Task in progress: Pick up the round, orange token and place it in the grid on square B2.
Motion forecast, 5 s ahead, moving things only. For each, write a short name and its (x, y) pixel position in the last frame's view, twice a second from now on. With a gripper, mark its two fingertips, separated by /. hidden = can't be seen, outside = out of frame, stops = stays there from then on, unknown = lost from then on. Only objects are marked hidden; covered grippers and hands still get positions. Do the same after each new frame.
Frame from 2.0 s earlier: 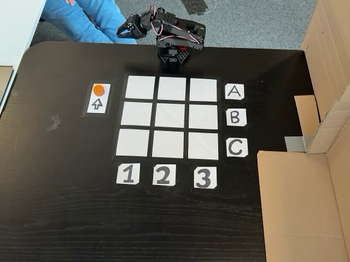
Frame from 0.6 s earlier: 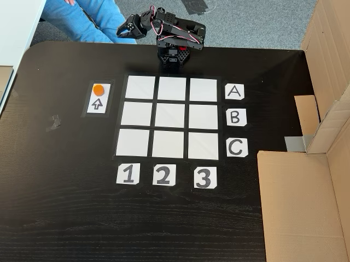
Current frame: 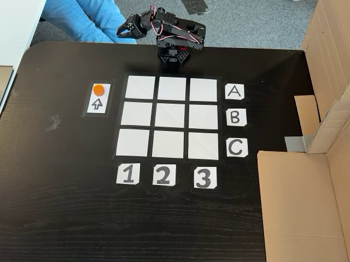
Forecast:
gripper: (117, 36)/(117, 36) (117, 37)/(117, 37) (115, 36)/(113, 35) (100, 33)/(76, 27) (90, 49)/(57, 50) (98, 71)/(68, 81) (104, 79)/(76, 93) (106, 84)/(80, 100) (106, 83)/(83, 102) (103, 83)/(81, 102) (103, 87)/(98, 92)

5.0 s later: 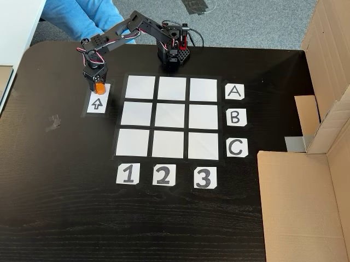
round orange token: (100, 88) (97, 87) (95, 77) (121, 77) (151, 87) (161, 97) (164, 103) (166, 107) (167, 111) stops
gripper: (103, 87)/(98, 92) (100, 86)/(95, 90) (97, 76)/(93, 80) (121, 77)/(120, 81) (154, 87)/(154, 91) (161, 96)/(161, 101) (163, 102)/(163, 108) (166, 107)/(166, 114) (166, 109)/(166, 115) (167, 109)/(166, 123) (163, 98)/(158, 126)

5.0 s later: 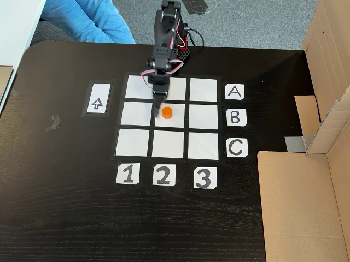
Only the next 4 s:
gripper: (163, 98)/(158, 126) (132, 77)/(114, 81) (113, 32)/(112, 32) (115, 27)/(115, 27) stops

